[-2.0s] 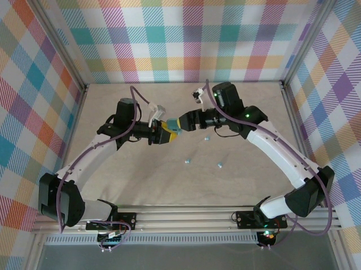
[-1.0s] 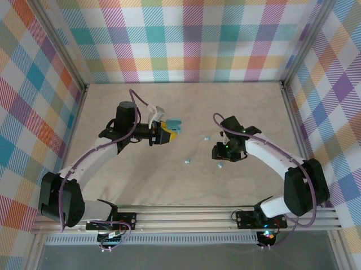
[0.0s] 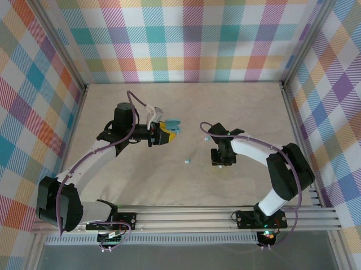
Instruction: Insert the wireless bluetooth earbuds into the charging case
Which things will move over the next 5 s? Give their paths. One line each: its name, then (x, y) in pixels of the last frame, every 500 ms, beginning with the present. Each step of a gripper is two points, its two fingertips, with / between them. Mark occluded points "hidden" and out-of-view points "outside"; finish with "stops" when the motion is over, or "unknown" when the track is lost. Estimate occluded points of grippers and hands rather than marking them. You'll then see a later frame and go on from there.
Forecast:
teal and white earbud: (220, 165) (220, 165) (220, 165) hidden (180, 131) (174, 130) (172, 129) (172, 130) (173, 131) (173, 132) hidden
robot's right gripper: (216, 163)/(223, 163) (216, 164)/(222, 164) (217, 164)/(220, 164) (207, 149)/(210, 148) (186, 131)/(188, 130) (175, 130)/(176, 129) (173, 128)/(174, 127) (175, 128)/(176, 127) (175, 129)/(176, 128) stops

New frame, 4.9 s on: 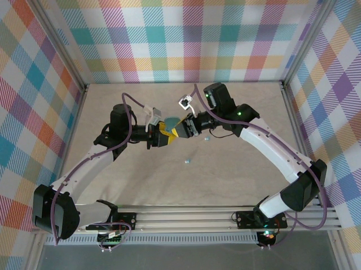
robot's right gripper: (173, 131)/(177, 127) (173, 130)/(179, 125) (175, 128)/(181, 122) (183, 128)/(190, 123) (183, 139)/(191, 132) (176, 132)/(184, 125) (178, 122)/(188, 116) (178, 123)/(188, 118) (177, 123)/(187, 118) (177, 123)/(188, 119) (179, 120)/(189, 117)

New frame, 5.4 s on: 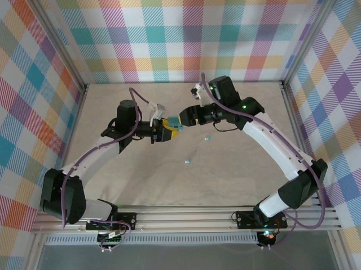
teal oval charging case: (175, 124) (173, 124) (172, 124) (171, 125) stops
teal and white earbud: (187, 161) (187, 161) (187, 161) (187, 161) (187, 161) (187, 161) (186, 161) (185, 160) (184, 154) (182, 142) (181, 130)
robot's left gripper: (176, 128)/(177, 132) (174, 128)/(175, 132) (173, 128)/(175, 132) stops
robot's right gripper: (180, 119)/(190, 116) (205, 125)/(215, 126) (200, 151)/(204, 153) (191, 160)/(194, 162) (189, 160)/(193, 162) (187, 159)/(191, 161) (186, 159)/(190, 161) (185, 159)/(188, 161) (188, 156)/(190, 156) (195, 137)/(197, 137) (183, 128)/(184, 129)

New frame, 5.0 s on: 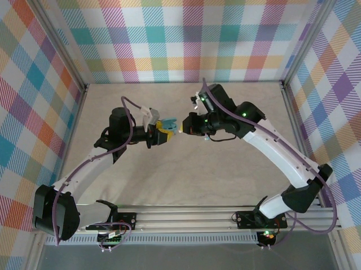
teal and white earbud: (181, 130) (172, 131) hidden hidden hidden hidden hidden (176, 132) (177, 132) hidden hidden
robot's right gripper: (183, 129)/(184, 129) (174, 131)/(175, 131) (171, 130)/(172, 130) (169, 130)/(171, 130) (166, 132)/(172, 131) (164, 131)/(172, 131) (163, 131)/(171, 131) (167, 116)/(173, 116) (169, 114)/(174, 115) (184, 125)/(192, 126) (177, 120)/(184, 125)

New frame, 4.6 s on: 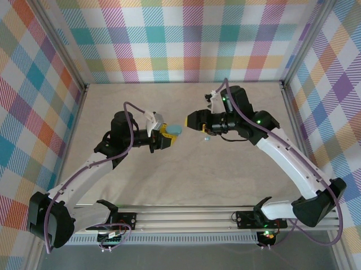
teal oval charging case: (173, 130) (173, 125) (174, 124) (175, 124) (181, 114) (183, 112) (186, 116) stops
robot's left gripper: (174, 131)/(176, 137) (174, 127)/(177, 132) (177, 126)/(179, 131) (177, 126)/(179, 131) (166, 119)/(177, 135) (147, 117)/(165, 125) (132, 120)/(152, 121) (132, 124)/(151, 123) (146, 125)/(160, 123) (151, 126)/(161, 123) (154, 126)/(160, 125)
robot's right gripper: (185, 123)/(193, 126) (176, 119)/(182, 125) (173, 120)/(178, 126) (175, 122)/(178, 126) (189, 109)/(191, 112) (182, 108)/(185, 111) (185, 113)/(189, 115) (188, 113)/(196, 117) (195, 114)/(206, 118) (196, 122)/(207, 126) (197, 116)/(207, 121)

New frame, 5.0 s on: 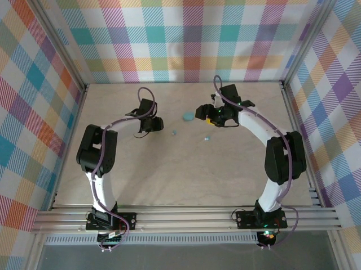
teal oval charging case: hidden (175, 115) (186, 119) (186, 119) (187, 119) (187, 115) (185, 108) (181, 106) (177, 107) stops
robot's left gripper: (154, 126)/(160, 125) (173, 116)/(177, 118) (188, 118)/(189, 123) (189, 121)/(191, 125) (185, 115)/(189, 123) (165, 106)/(174, 114) (178, 107)/(184, 116) (178, 104)/(183, 113) (179, 104)/(182, 113) (178, 110)/(180, 115) (177, 108)/(179, 115)
robot's right gripper: (197, 116)/(207, 121) (197, 111)/(204, 118) (192, 109)/(198, 116) (186, 117)/(191, 122) (185, 118)/(187, 120) (187, 113)/(189, 116) (188, 104)/(190, 107) (185, 103)/(185, 107) (181, 106)/(181, 109) stops

